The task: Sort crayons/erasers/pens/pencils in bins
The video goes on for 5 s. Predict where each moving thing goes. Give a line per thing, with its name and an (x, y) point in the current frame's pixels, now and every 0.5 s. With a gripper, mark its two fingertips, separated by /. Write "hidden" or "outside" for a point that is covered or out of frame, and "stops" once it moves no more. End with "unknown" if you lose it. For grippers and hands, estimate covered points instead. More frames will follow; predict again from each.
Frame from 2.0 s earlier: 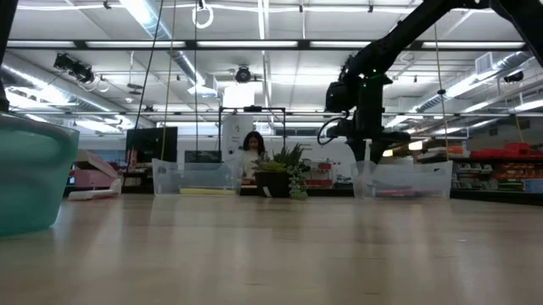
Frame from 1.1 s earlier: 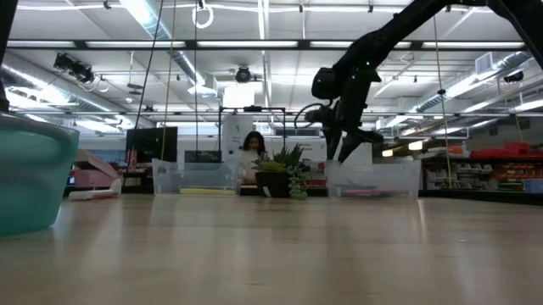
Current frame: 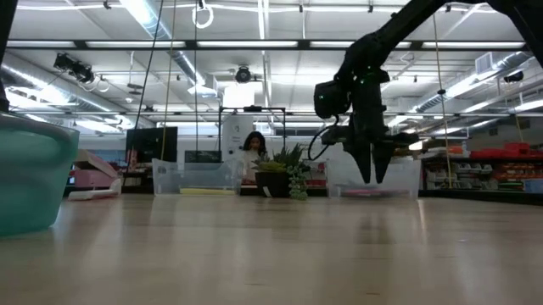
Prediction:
pink cardboard box: (93, 176) (93, 176) (93, 176) (93, 176) (93, 176) (93, 176) (93, 176) (93, 176) (93, 176) (95, 173) (101, 118)
robot's left gripper: outside outside (214, 9)/(220, 2) outside (136, 61)/(151, 59) (100, 110)/(123, 111) (74, 147)/(107, 150) (78, 161)/(111, 162) (73, 184)/(108, 183) (92, 185)/(108, 184) (111, 138)/(126, 135)
robot's right gripper: (368, 182)/(379, 182) (377, 185)/(388, 184) (376, 184)/(386, 184) (369, 138)/(378, 140) (385, 57)/(391, 64) (379, 65)/(385, 72) (375, 63)/(381, 72) stops

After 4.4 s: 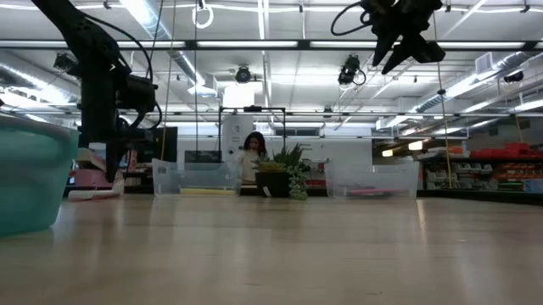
pink cardboard box: (94, 175) (99, 146) (100, 65) (65, 76) (30, 86) (2, 99) (5, 106) hidden hidden hidden hidden
robot's left gripper: (90, 185)/(110, 184) (99, 164)/(115, 162) (110, 73)/(127, 66) outside outside outside outside outside (69, 16)/outside (157, 101)/(198, 90) (155, 136)/(184, 140)
robot's right gripper: (373, 66)/(382, 74) (373, 66)/(382, 73) (374, 63)/(380, 71) (376, 63)/(380, 70) (384, 63)/(388, 71) (387, 59)/(389, 67) stops

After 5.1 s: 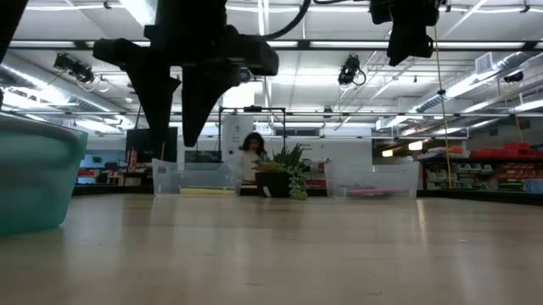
teal plastic tub: (38, 174) (36, 174) (25, 174) (17, 172) stops
robot's left gripper: (158, 138)/(186, 141) (87, 159)/(114, 168) (41, 154)/(67, 164) (21, 146)/(45, 158) (107, 125)/(134, 130) (201, 69)/(220, 62) (262, 22)/(270, 4) (197, 16)/(197, 15) (152, 14)/(152, 13) (143, 32)/(142, 32) (148, 45)/(148, 45)
robot's right gripper: (389, 56)/(391, 65) (387, 56)/(389, 65) (387, 56)/(389, 65) (385, 54)/(387, 63) (386, 50)/(389, 60) (397, 51)/(400, 61) (379, 49)/(384, 58) (387, 49)/(388, 51) (400, 66)/(400, 67) (404, 80)/(404, 81) (409, 83)/(409, 84)

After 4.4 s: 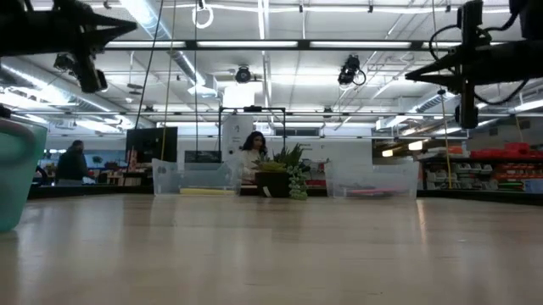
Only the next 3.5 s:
robot's left gripper: (140, 28)/(140, 28) (146, 37)/(146, 37) (149, 86)/(149, 84) (151, 94)/(151, 94) stops
robot's right gripper: (404, 79)/(404, 79) (408, 83)/(408, 84) (412, 91)/(412, 92) (421, 125)/(421, 126) (417, 113)/(417, 113) stops

